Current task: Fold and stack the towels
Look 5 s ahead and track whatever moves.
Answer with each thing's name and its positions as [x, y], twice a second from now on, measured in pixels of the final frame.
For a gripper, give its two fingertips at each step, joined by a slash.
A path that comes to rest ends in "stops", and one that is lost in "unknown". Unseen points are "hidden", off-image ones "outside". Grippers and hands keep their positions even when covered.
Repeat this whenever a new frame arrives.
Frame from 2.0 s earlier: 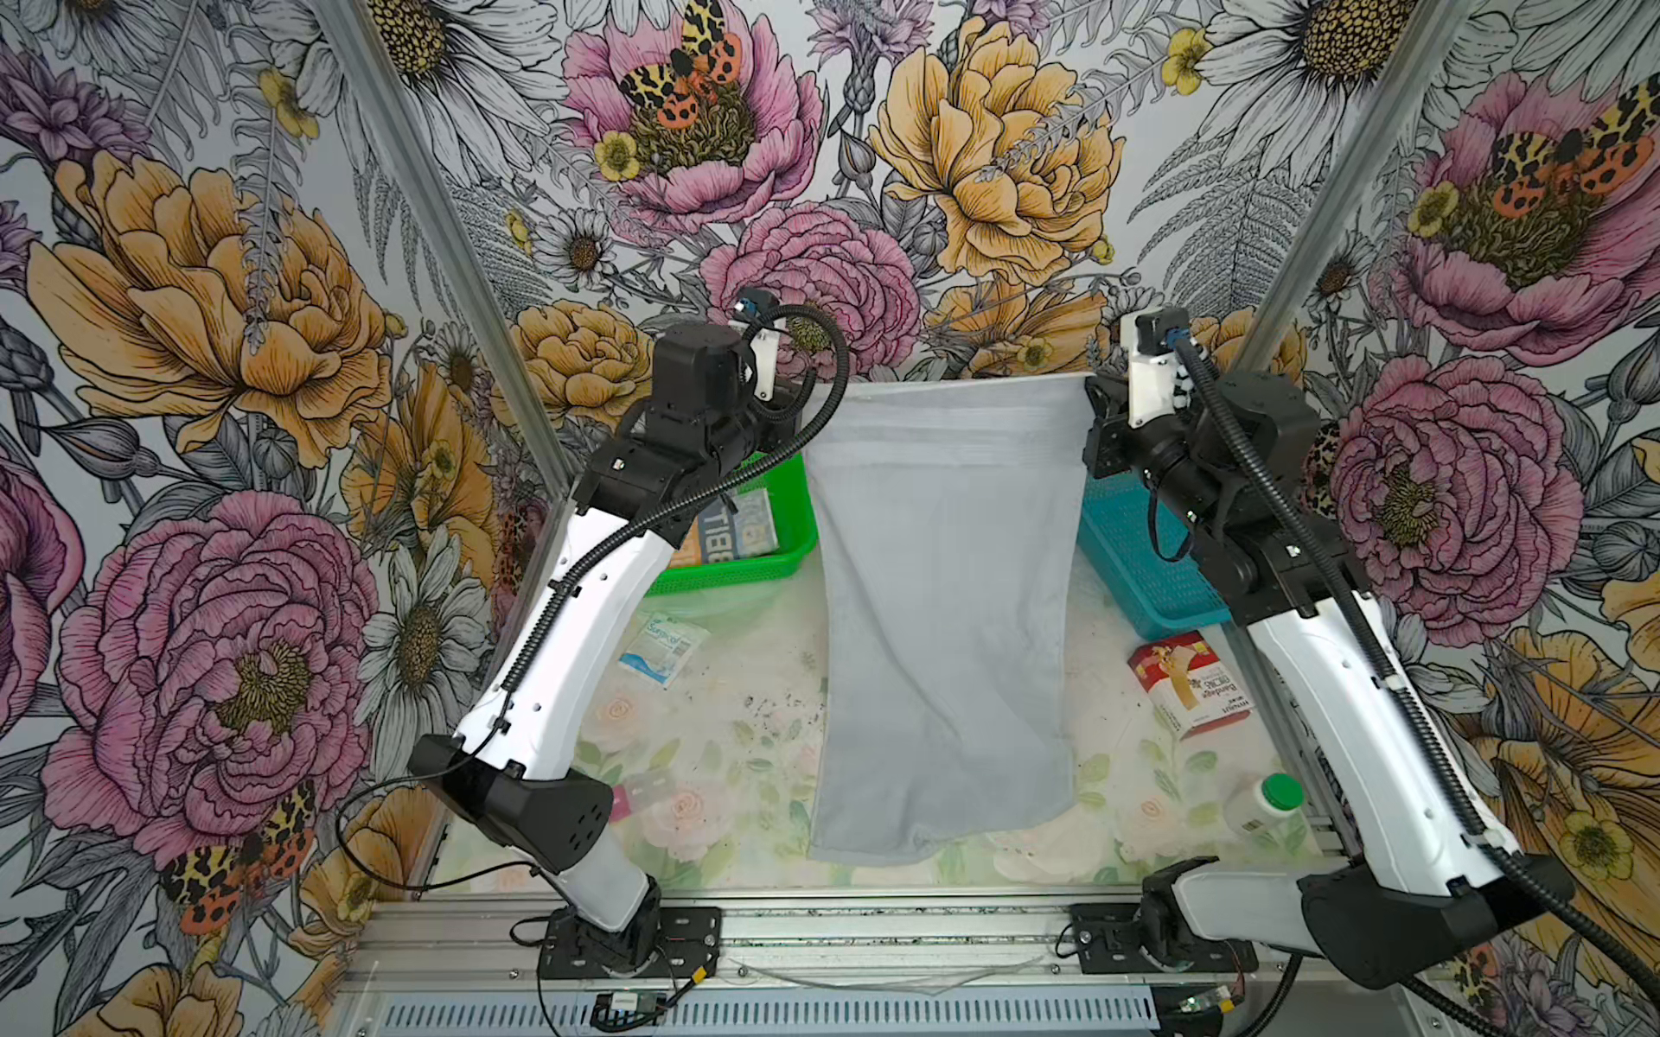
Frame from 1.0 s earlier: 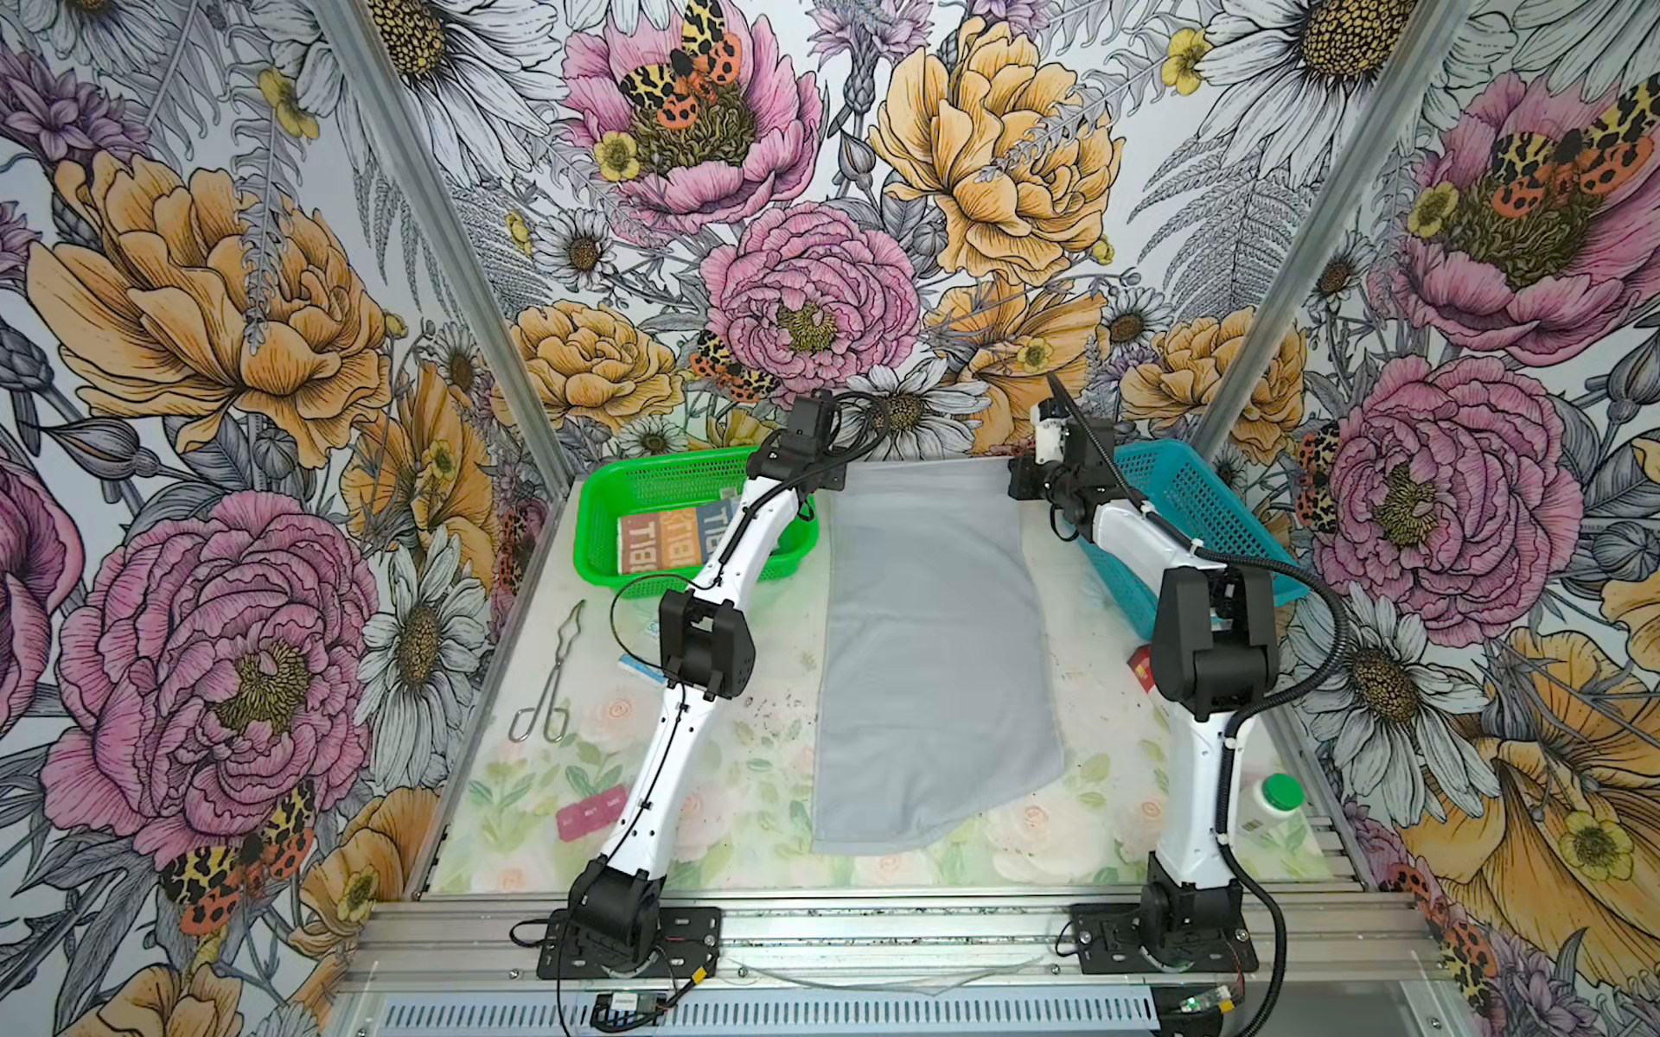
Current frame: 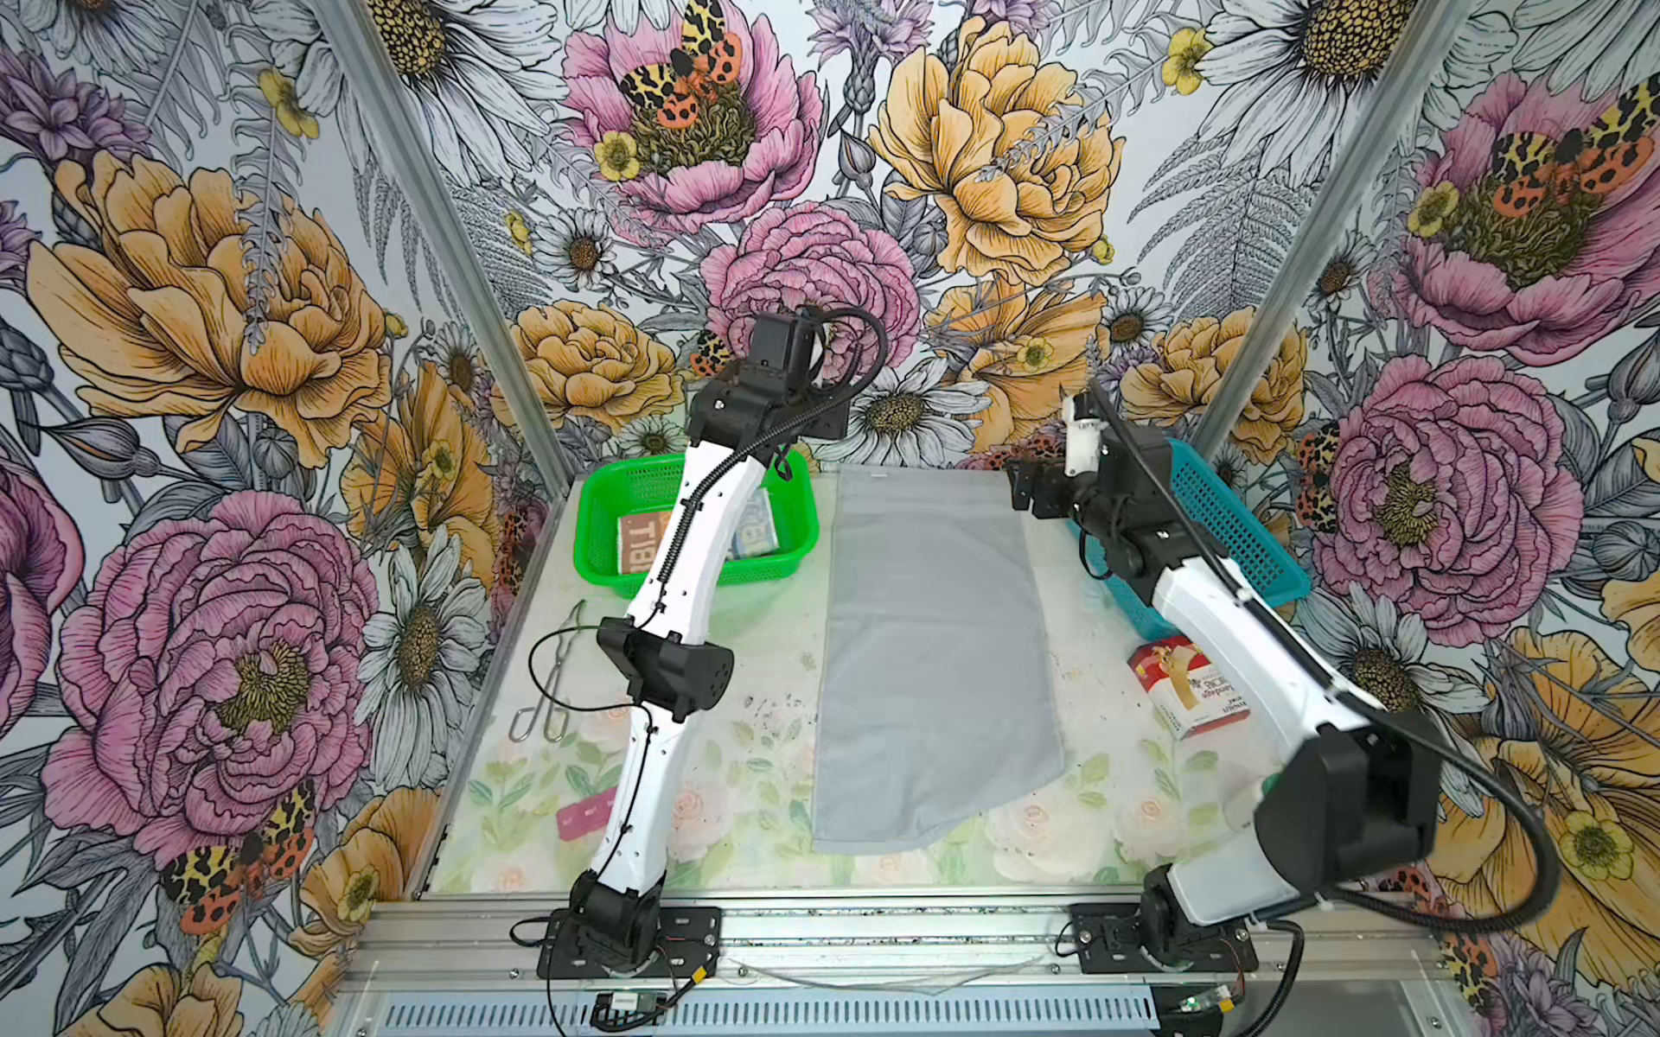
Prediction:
left gripper: [846, 420]/[843, 438] [794, 620]/[788, 646] [833, 765]/[825, 791] [861, 809]/[851, 832] [846, 807]/[842, 817] [827, 796]/[824, 803] [807, 798]/[804, 805] [794, 809]/[791, 817] [792, 814]/[790, 822] [800, 822]/[797, 830] [803, 850]/[801, 858]
right gripper: [1009, 472]/[1012, 500] [1056, 679]/[1050, 703] [1045, 708]/[1040, 731] [1045, 718]/[1043, 741] [1024, 673]/[1023, 683] [995, 652]/[995, 660] [1002, 693]/[998, 709] [1001, 721]/[996, 743] [984, 719]/[982, 736] [998, 770]/[998, 781] [1028, 841]/[1029, 851]

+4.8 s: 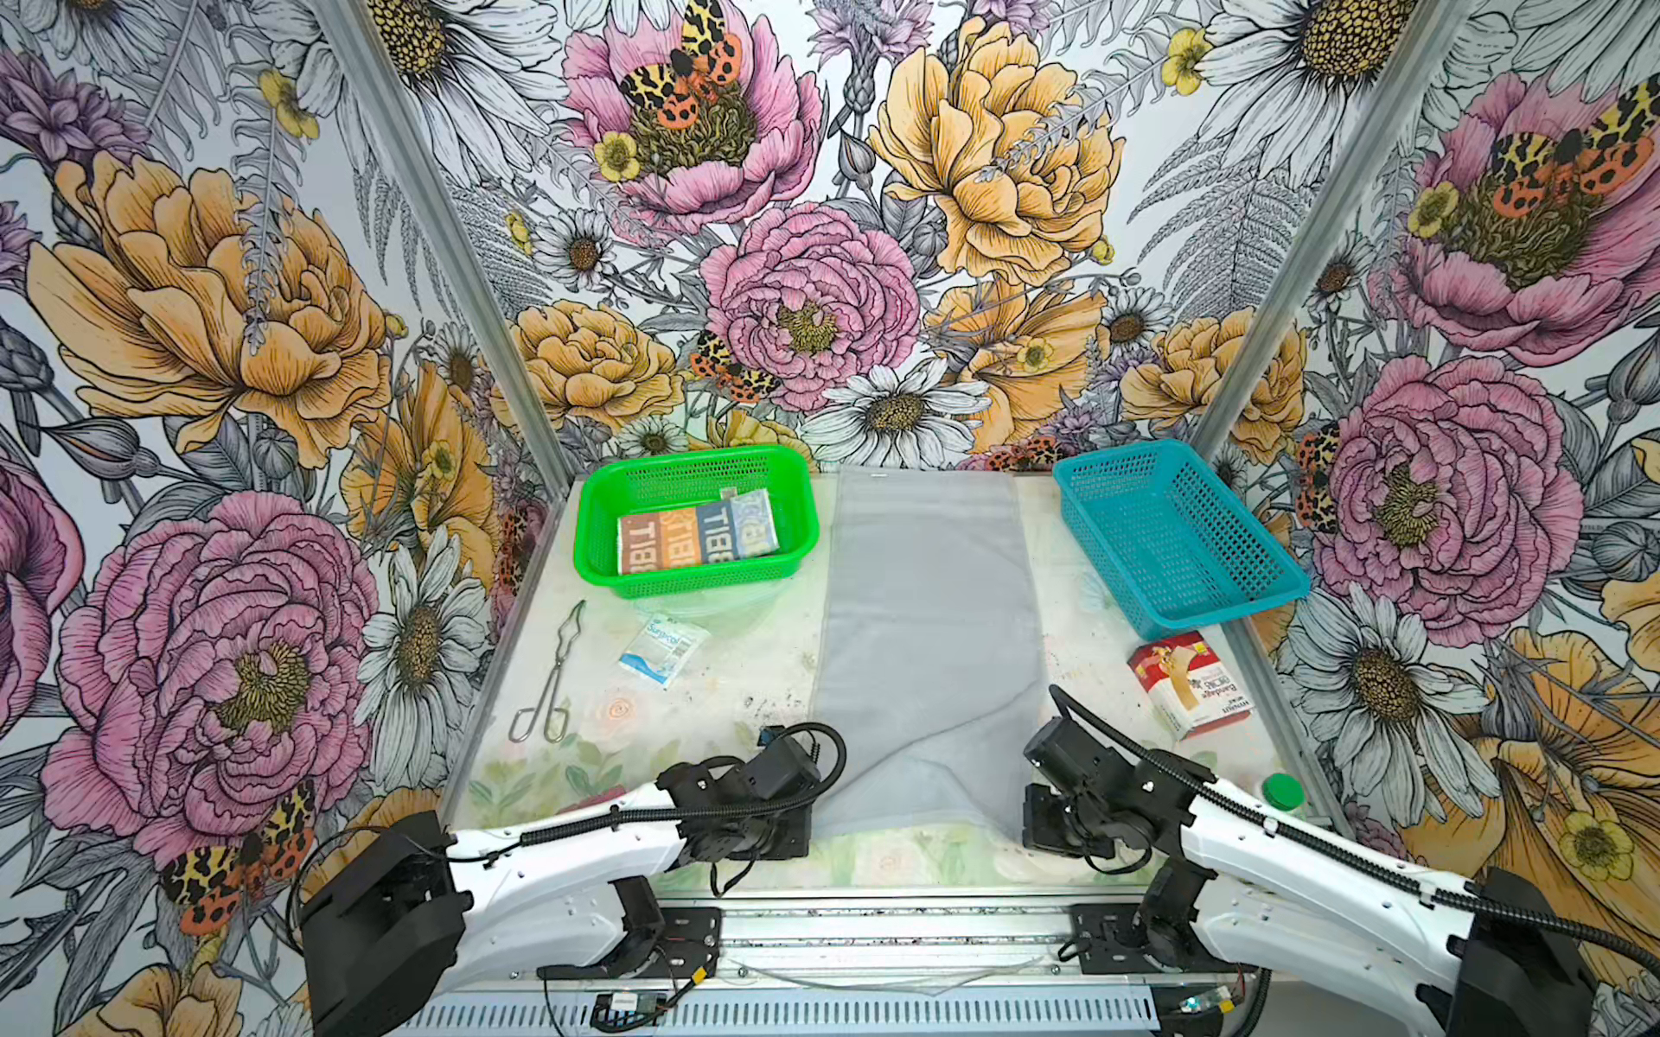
grey towel: [929, 658] [919, 686] [916, 697] [916, 697] [916, 704] [918, 705] [919, 696] [921, 649] [923, 603] [923, 587] [921, 580]
left gripper: [809, 835]/[807, 843] [794, 874]/[792, 881] [788, 889]/[786, 897] [791, 889]/[788, 897] [806, 895]/[803, 903] [814, 891]/[812, 899] [808, 837]/[806, 845] [830, 692]/[829, 699] [852, 547]/[851, 553] [858, 500]/[856, 505] [846, 495]/[843, 500]
right gripper: [1025, 830]/[1025, 837] [1034, 857]/[1036, 873] [1018, 865]/[1019, 885] [1007, 874]/[1007, 886] [1021, 891]/[1021, 899] [1028, 888]/[1028, 896] [1038, 836]/[1038, 843] [1025, 697]/[1025, 705] [1012, 559]/[1012, 567] [1005, 517]/[1005, 525] [1008, 505]/[1008, 513]

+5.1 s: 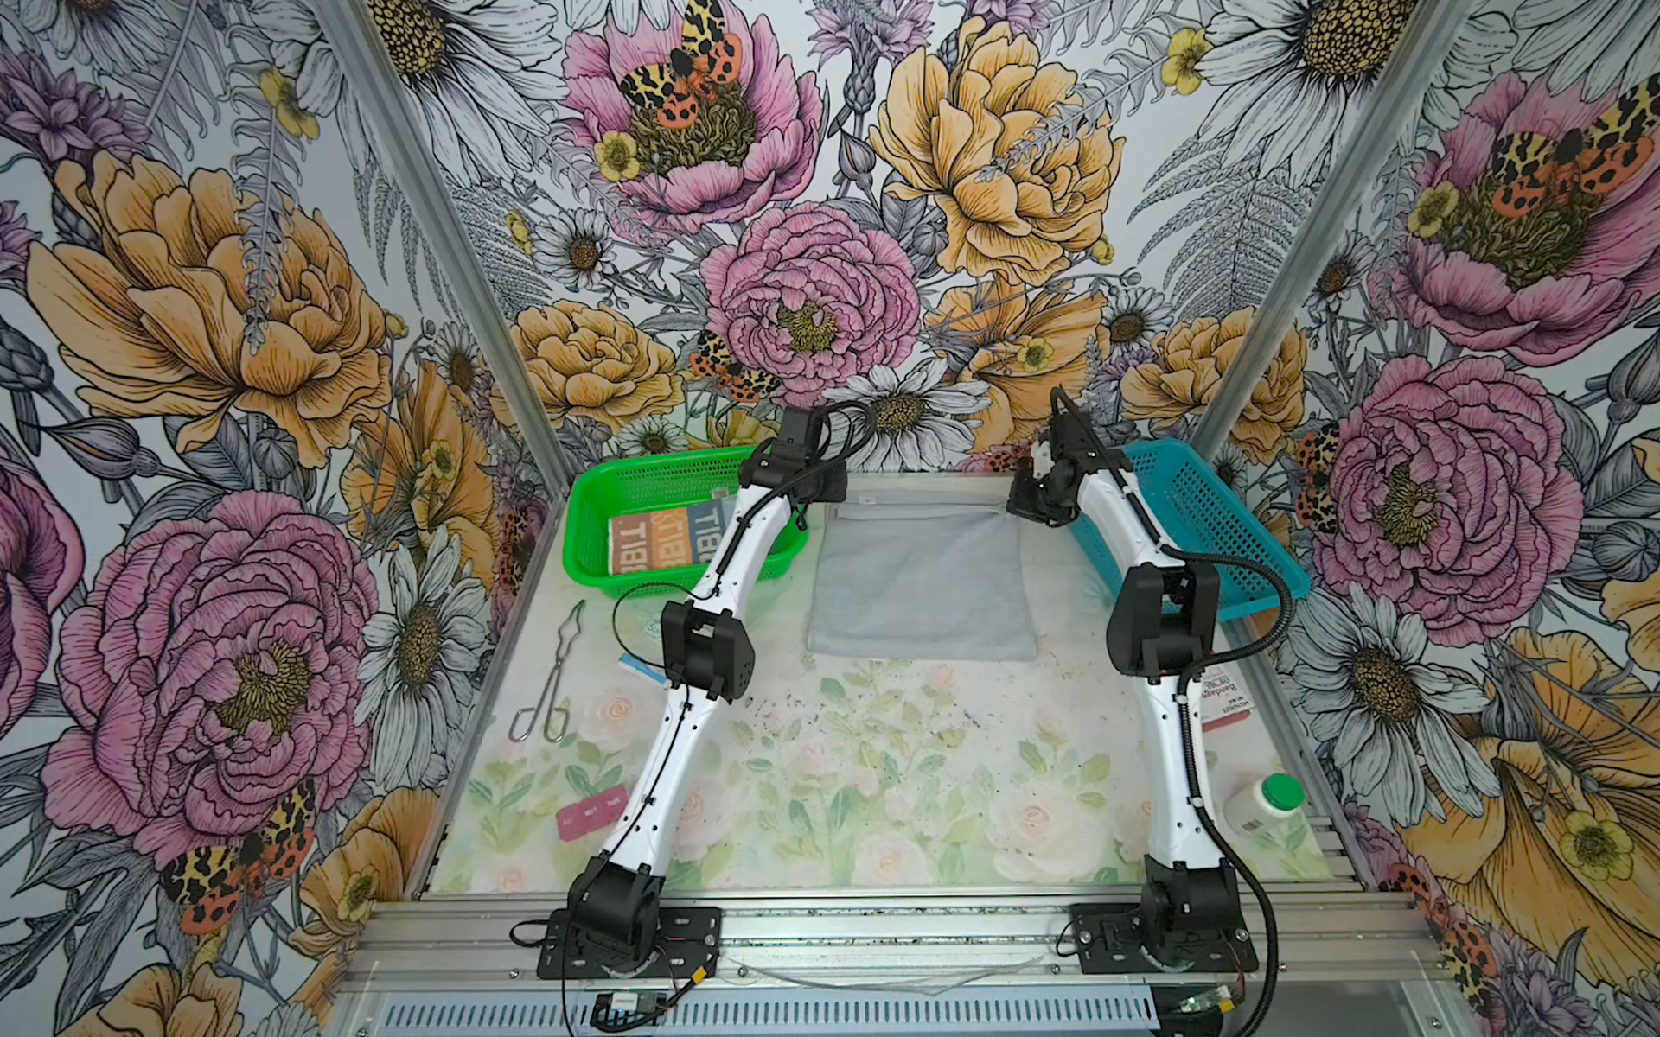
grey towel: [921, 578] [921, 578] [921, 578] [921, 579] [921, 580] [918, 602] [910, 655] [902, 708] stops
left gripper: [843, 495]/[840, 500] [852, 450]/[847, 466] [816, 546]/[817, 569] [811, 595]/[812, 613] [816, 622]/[815, 633] [813, 658]/[809, 668] [795, 709]/[791, 724] [776, 760]/[772, 780] [787, 713]/[783, 734] [806, 642]/[803, 662] [815, 636]/[813, 646]
right gripper: [1009, 503]/[1009, 511] [992, 494]/[987, 515] [1024, 609]/[1016, 632] [1027, 642]/[1022, 660] [1021, 647]/[1019, 659] [1019, 668]/[1019, 678] [1024, 712]/[1024, 728] [1029, 756]/[1029, 778] [1016, 700]/[1016, 723] [999, 620]/[999, 641] [994, 616]/[994, 627]

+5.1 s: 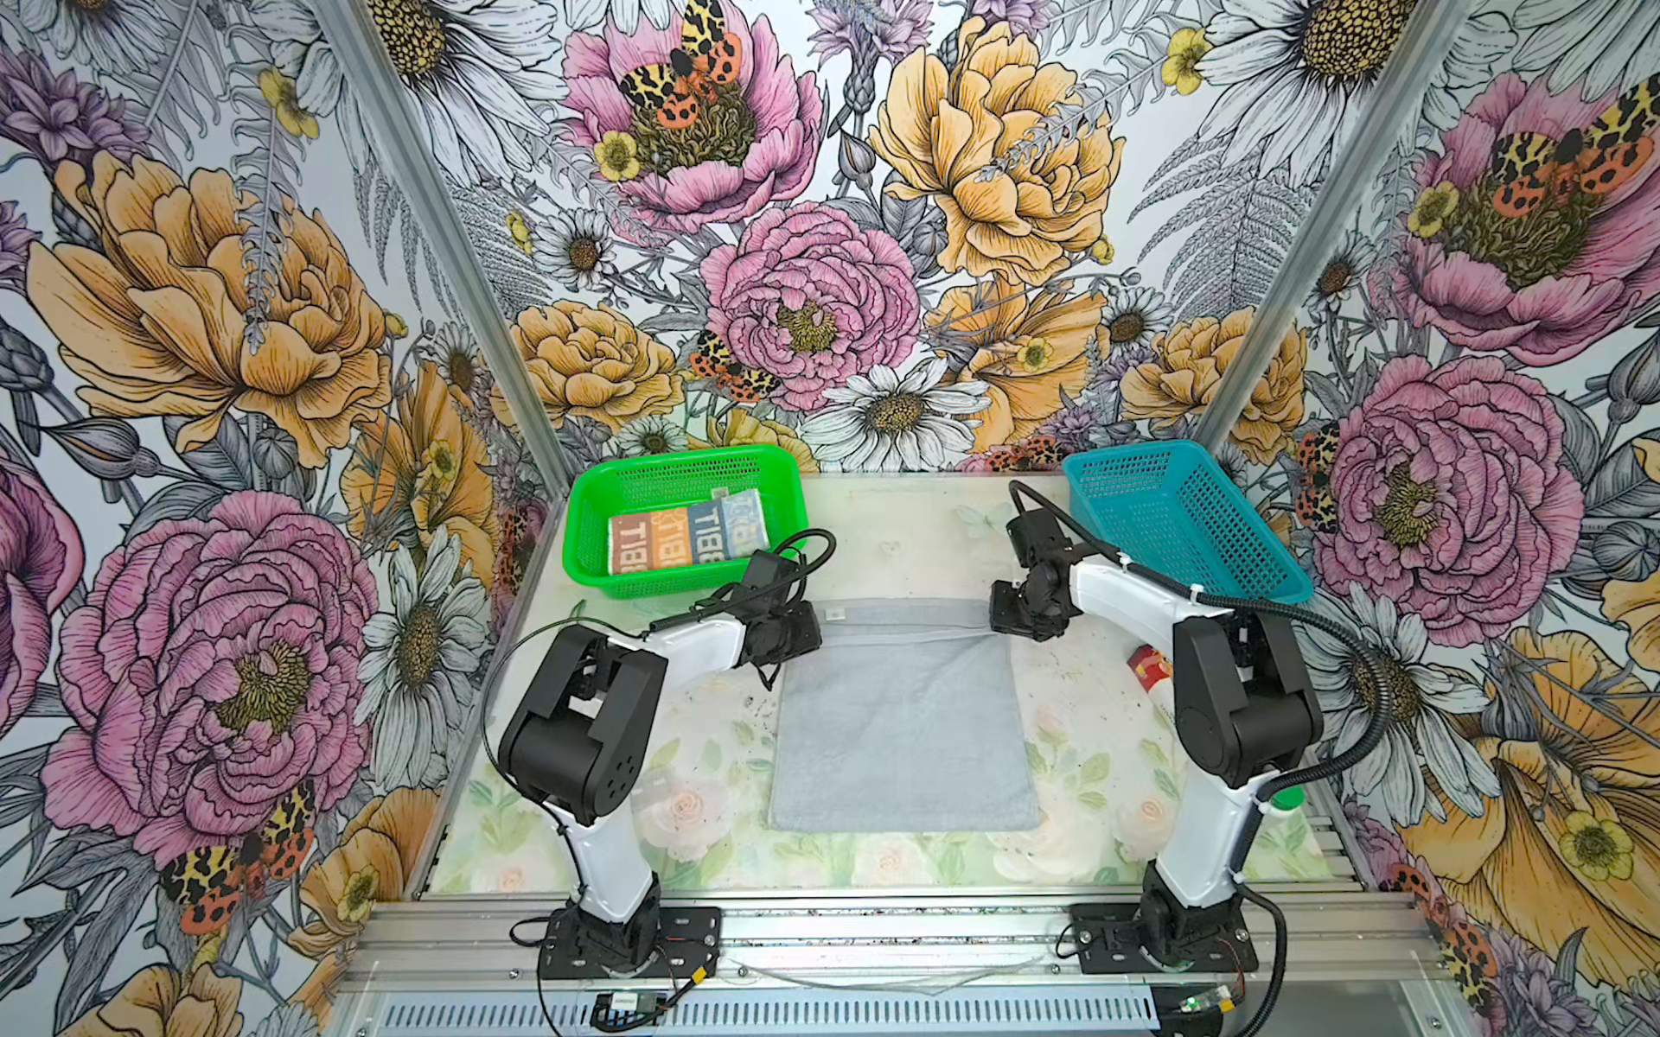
left gripper: [817, 638]/[814, 646] [815, 623]/[813, 631] [814, 608]/[811, 616] [812, 594]/[809, 601] [830, 594]/[826, 611] [820, 661]/[814, 682] [791, 773]/[783, 796] [787, 784]/[782, 800] [783, 796]/[781, 804] [787, 805]/[784, 813] [790, 832]/[788, 840]
right gripper: [993, 620]/[993, 627] [991, 609]/[991, 617] [988, 599]/[988, 607] [986, 588]/[986, 596] [973, 585]/[971, 604] [978, 643]/[977, 666] [996, 741]/[996, 765] [1008, 774]/[1008, 789] [1019, 806]/[1019, 814] [1018, 808]/[1018, 816] [1039, 844]/[1039, 852]

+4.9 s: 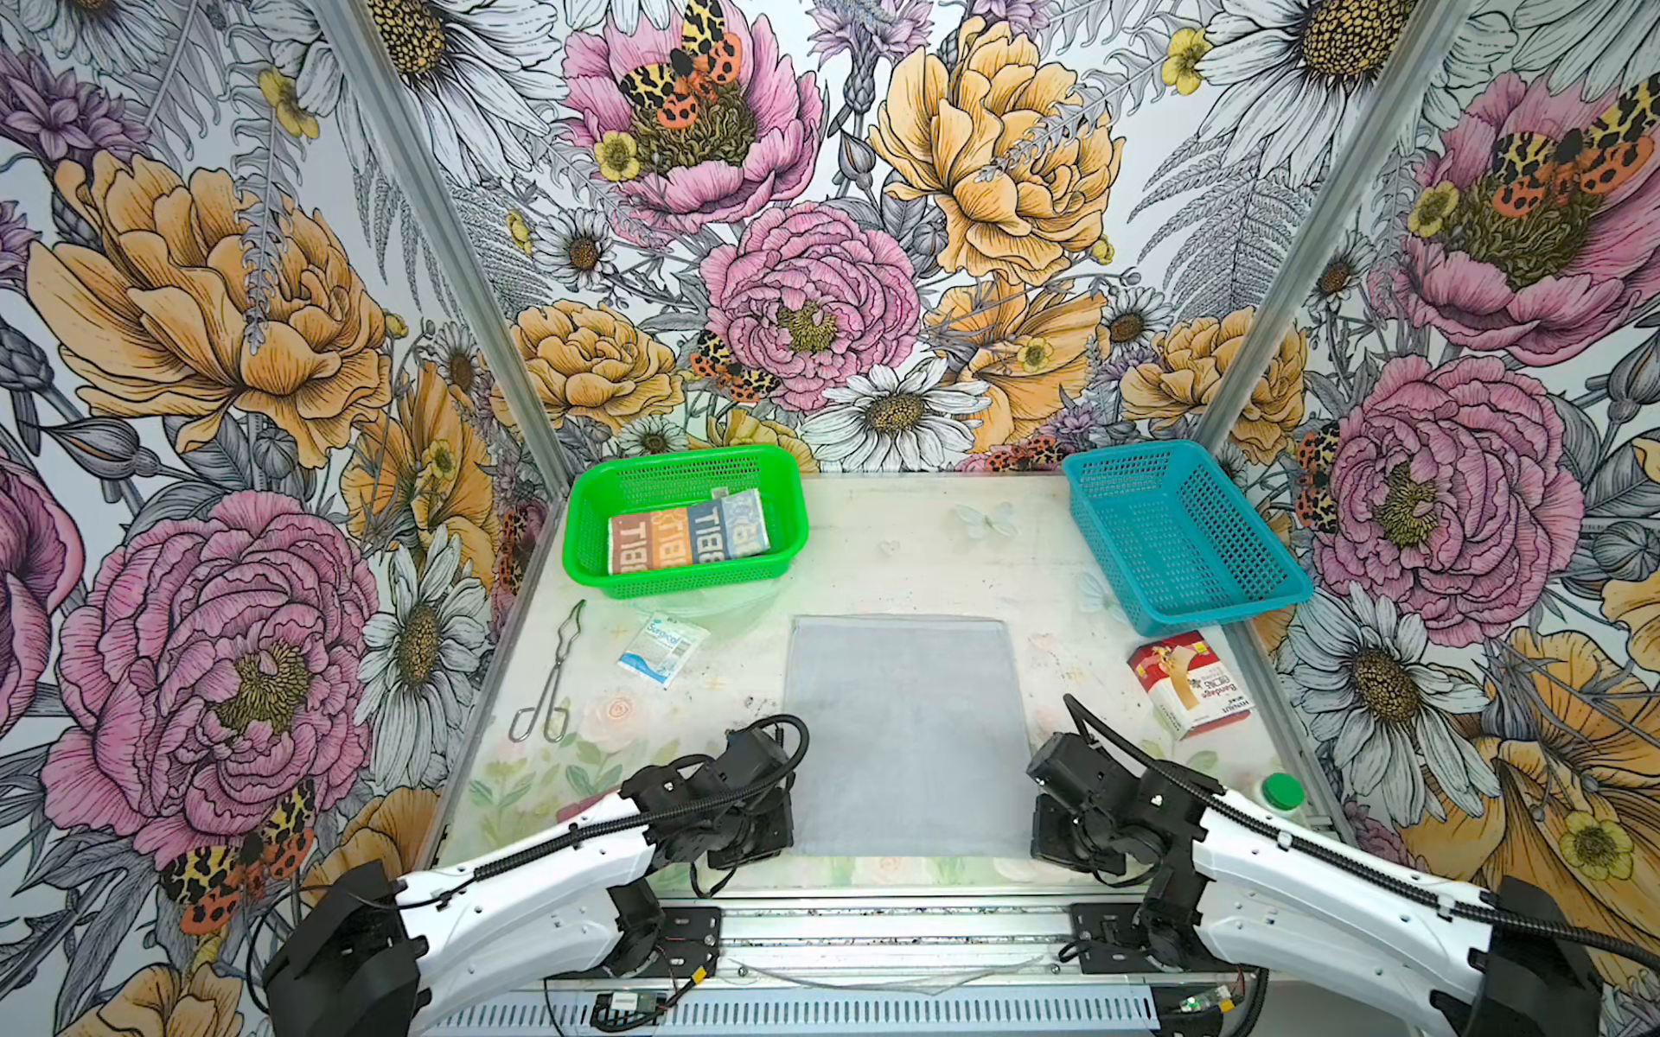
grey towel: [908, 739] [914, 735] [909, 707] [908, 694] [908, 687] stops
left gripper: [791, 835]/[788, 843] [791, 794]/[788, 802] [794, 718]/[791, 726] [797, 665]/[794, 673] [804, 630]/[801, 638] [814, 578]/[809, 599] [812, 622]/[807, 643] [813, 626]/[808, 642] [814, 629]/[810, 641] [814, 633]/[812, 640] [813, 617]/[810, 625]
right gripper: [1032, 843]/[1032, 850] [1045, 804]/[1045, 812] [1025, 708]/[1025, 716] [1012, 654]/[1012, 661] [1006, 635]/[1006, 643] [1009, 599]/[1006, 622] [1009, 617]/[1009, 640] [1005, 621]/[1005, 639] [1000, 626]/[1000, 639] [996, 630]/[996, 638] [997, 616]/[997, 623]

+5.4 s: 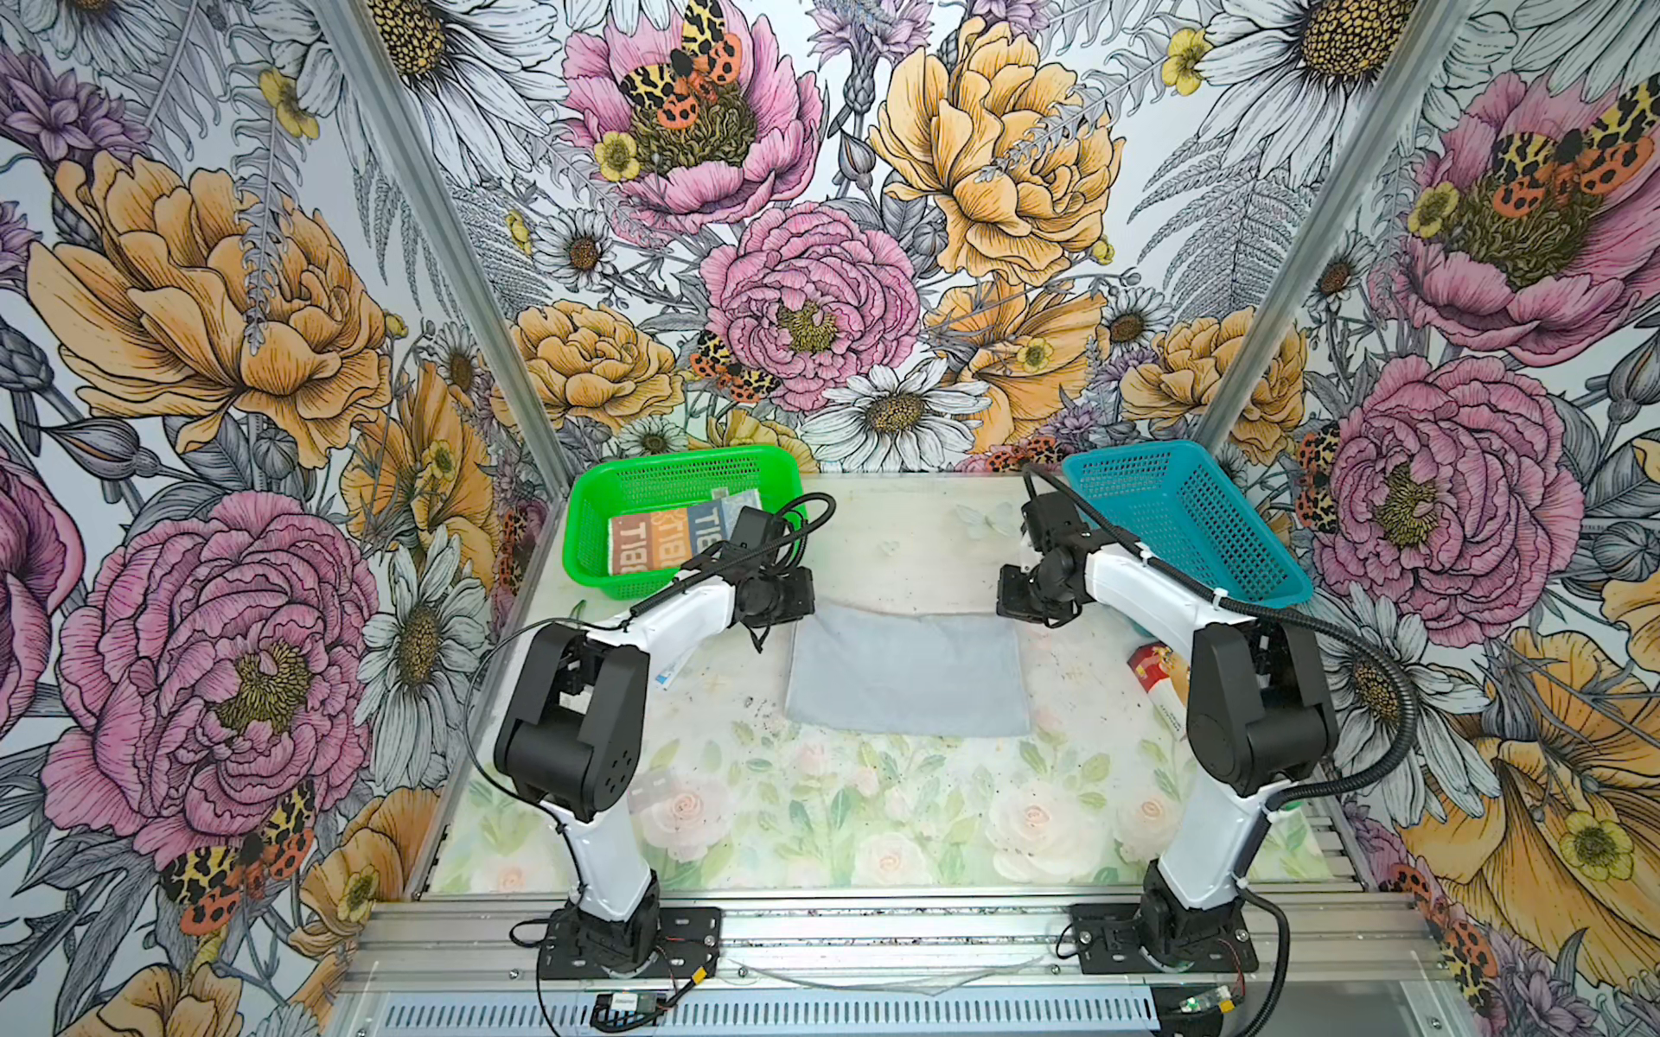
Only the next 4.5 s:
grey towel: [908, 671] [908, 674] [908, 674] [908, 674] [907, 671] [904, 656] [901, 641] [886, 599] [830, 537] [770, 503]
left gripper: [812, 604]/[809, 612] [809, 596]/[807, 617] [814, 669]/[809, 692] [797, 663]/[796, 684] [788, 652]/[790, 669] [812, 618]/[812, 631] [836, 584]/[834, 593] [849, 528]/[846, 536] [801, 474]/[798, 482] [729, 454]/[726, 461]
right gripper: [999, 604]/[999, 612] [1006, 594]/[1006, 617] [965, 643]/[960, 666] stops

